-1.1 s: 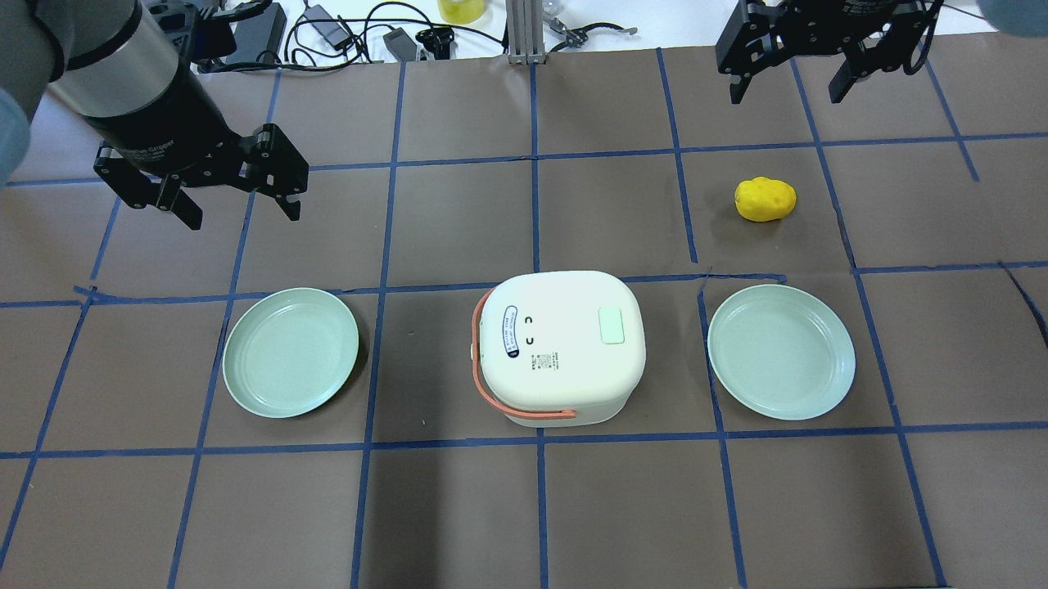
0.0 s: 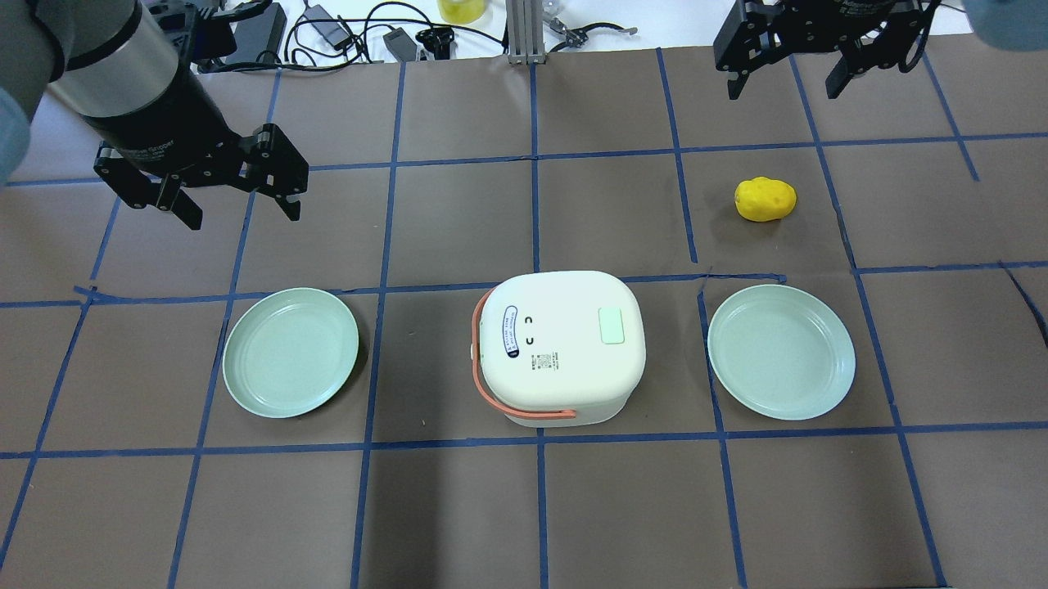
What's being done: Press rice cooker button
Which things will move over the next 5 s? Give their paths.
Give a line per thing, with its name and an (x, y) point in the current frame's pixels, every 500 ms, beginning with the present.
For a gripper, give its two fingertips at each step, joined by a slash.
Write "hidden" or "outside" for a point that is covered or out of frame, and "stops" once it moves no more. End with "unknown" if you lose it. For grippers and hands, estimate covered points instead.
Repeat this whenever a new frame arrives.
white rice cooker lid: (562, 340) (562, 340) (562, 340) (562, 340) (562, 340) (562, 340) (562, 340) (562, 340) (527, 325) (488, 308) (484, 308)
robot's right gripper: (737, 90)/(829, 90) (737, 91)/(828, 91) (736, 92)/(828, 91) (731, 101)/(820, 100) (696, 173)/(722, 172) (641, 264)/(641, 264) (624, 312)/(624, 312) (621, 320)/(621, 320) (606, 270)/(652, 265) (668, 167)/(756, 166) (726, 120)/(819, 121)

